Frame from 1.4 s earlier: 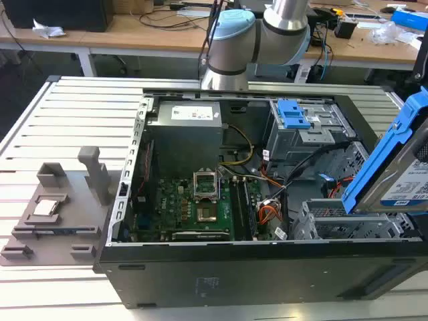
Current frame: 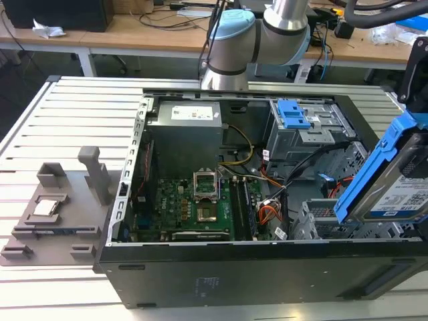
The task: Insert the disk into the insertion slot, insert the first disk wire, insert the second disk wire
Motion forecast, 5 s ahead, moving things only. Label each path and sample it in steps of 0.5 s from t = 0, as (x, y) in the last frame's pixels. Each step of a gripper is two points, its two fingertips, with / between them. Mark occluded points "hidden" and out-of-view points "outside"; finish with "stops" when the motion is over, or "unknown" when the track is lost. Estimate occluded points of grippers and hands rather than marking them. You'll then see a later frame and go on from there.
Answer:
hard disk in blue caddy: (405, 174) (399, 171) (393, 169) (387, 167) (380, 164) (378, 166) (376, 168) (373, 170) (371, 173) (368, 175) (363, 182)
gripper: (400, 149)/(414, 167) (390, 149)/(404, 167) (382, 146)/(394, 163) (373, 142)/(385, 159) (370, 143)/(381, 160) (368, 145)/(379, 162) (366, 147)/(377, 164) (363, 149)/(374, 165) (361, 152)/(371, 168) (358, 157)/(367, 173) (354, 162)/(363, 178)

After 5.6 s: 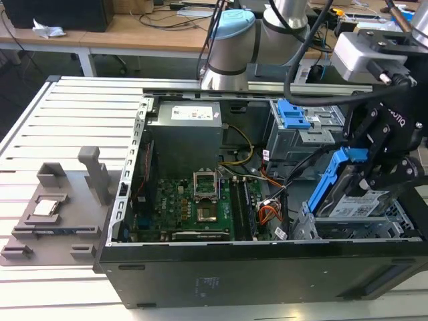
hard disk in blue caddy: (357, 191) (353, 195) (350, 201) (346, 209) (342, 218) (337, 226) (335, 231) stops
gripper: (348, 171)/(357, 187) (344, 178)/(352, 194) (343, 180)/(351, 196) (343, 180)/(351, 196) (342, 178)/(352, 198) (344, 184)/(348, 192) (346, 188)/(346, 188) (346, 188)/(346, 189) (354, 189)/(354, 189) (361, 179)/(361, 180) (362, 173)/(362, 173)

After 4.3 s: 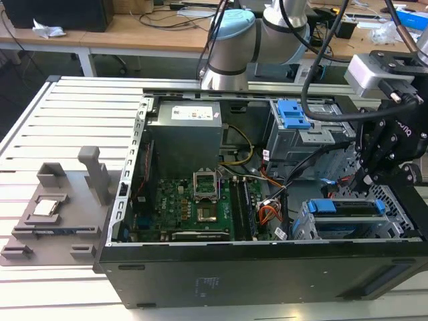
gripper: (359, 185)/(359, 186) (362, 174)/(362, 174) (364, 171)/(365, 172) (368, 171)/(368, 172) (368, 171)/(368, 172) (365, 167)/(372, 177) (375, 166)/(382, 176) (380, 166)/(387, 176) (384, 165)/(391, 175) (384, 165)/(391, 175) (377, 169)/(385, 179)

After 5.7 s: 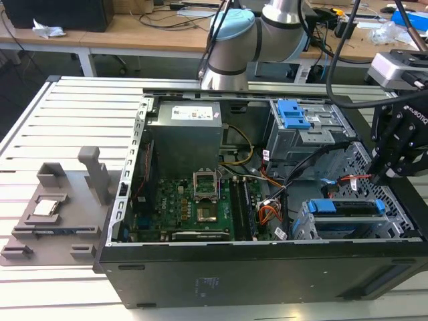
red and orange disk power cable: (352, 179) (353, 178) (353, 178) (353, 178) (355, 176) (349, 175) (348, 178) (348, 182) (349, 186) (349, 189) (348, 190)
gripper: (375, 169)/(382, 179) (377, 171)/(381, 177) (377, 172)/(380, 176) (377, 172)/(380, 176) (380, 169)/(382, 172) (370, 170)/(372, 173) (364, 170)/(366, 174) (369, 180)/(372, 184) (371, 189)/(373, 192) (369, 191)/(372, 195) (368, 193)/(371, 197)

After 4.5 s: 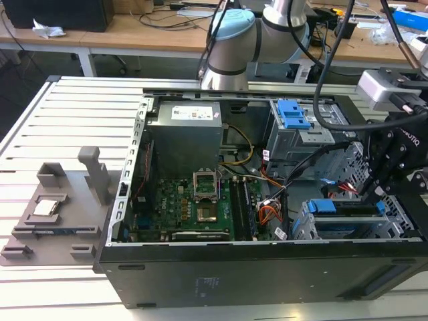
gripper: (369, 191)/(372, 195) (368, 193)/(371, 197) (367, 194)/(369, 197) (362, 192)/(364, 196) (361, 193)/(363, 196) (360, 193)/(363, 196) (361, 193)/(363, 197) (360, 195)/(362, 199) (360, 191)/(365, 199) (368, 180)/(373, 188) (371, 178)/(373, 181)

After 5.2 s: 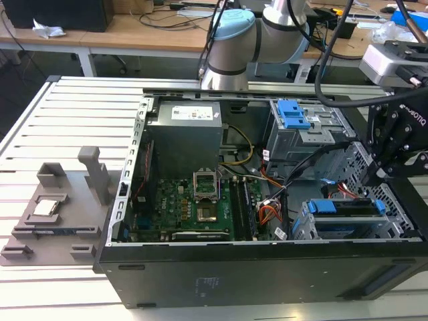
gripper: (372, 178)/(372, 178) (372, 178)/(372, 178) (372, 178)/(372, 178) (367, 172)/(374, 182) (357, 167)/(364, 177) (340, 172)/(347, 182) (336, 175)/(343, 184) (331, 175)/(338, 184) (331, 181)/(338, 190) (332, 183)/(339, 191) (334, 186)/(342, 194)

